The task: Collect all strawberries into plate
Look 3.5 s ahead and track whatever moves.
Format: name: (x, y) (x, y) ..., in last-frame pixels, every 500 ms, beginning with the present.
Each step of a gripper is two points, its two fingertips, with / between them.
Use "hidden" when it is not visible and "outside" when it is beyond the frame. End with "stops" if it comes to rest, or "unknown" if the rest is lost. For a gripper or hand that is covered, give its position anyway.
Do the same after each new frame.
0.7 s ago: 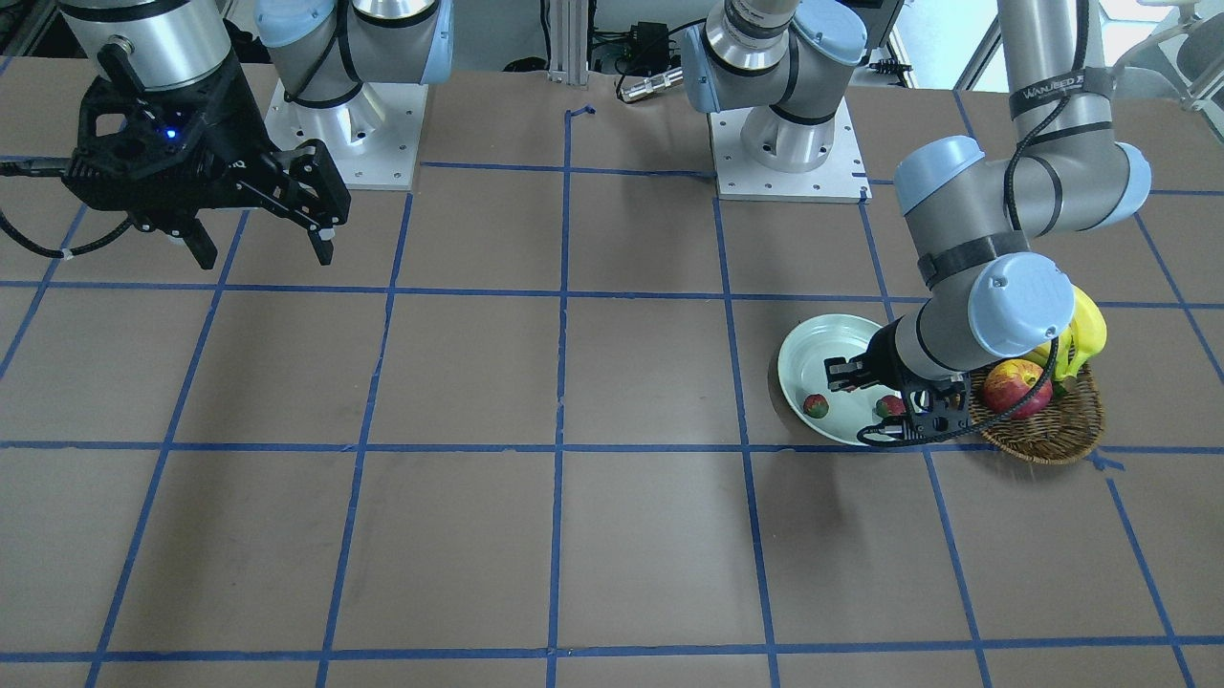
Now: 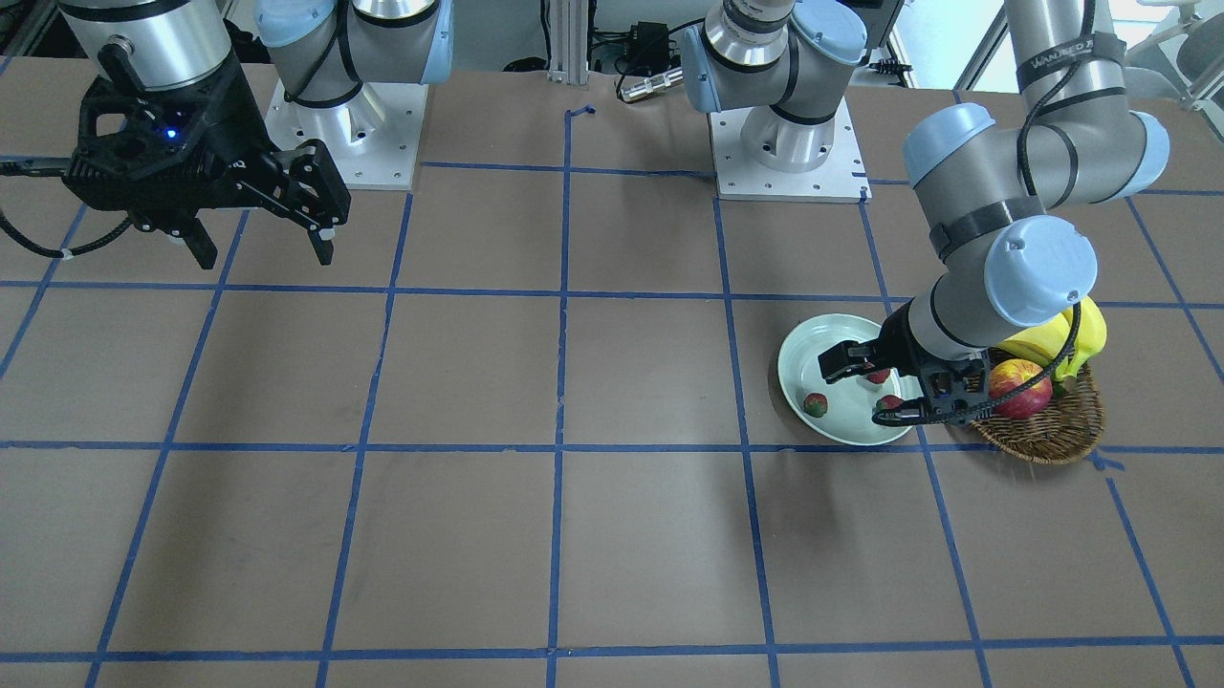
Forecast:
red strawberry: (876, 375) (867, 366) (858, 358) stops
robot's left gripper: (896, 369)/(830, 377) (931, 324)/(852, 330) (905, 254)/(816, 250) (891, 239)/(799, 231) (874, 235)/(781, 226) stops

